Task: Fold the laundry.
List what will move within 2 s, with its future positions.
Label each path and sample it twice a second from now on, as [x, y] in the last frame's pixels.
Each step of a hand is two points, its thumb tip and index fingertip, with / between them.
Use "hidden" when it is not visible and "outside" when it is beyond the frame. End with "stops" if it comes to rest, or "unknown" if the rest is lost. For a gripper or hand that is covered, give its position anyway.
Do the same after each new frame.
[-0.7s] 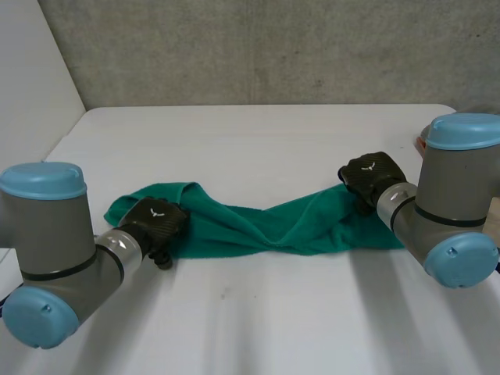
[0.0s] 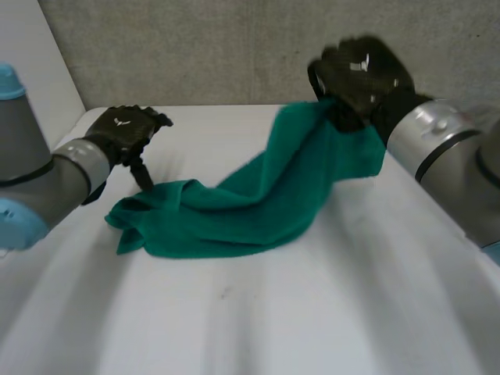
green towel: [256, 198] [263, 139] [257, 138] [254, 150] [247, 154]
left robot hand: [148, 188]/[170, 123] [175, 188]/[185, 162] [200, 176]/[220, 127] [208, 186]/[218, 160] [167, 174]/[171, 155]
right robot hand: [339, 125]/[327, 106] [324, 28]/[326, 8] [303, 17]/[310, 2] [311, 34]/[314, 21] [348, 146]/[343, 129]

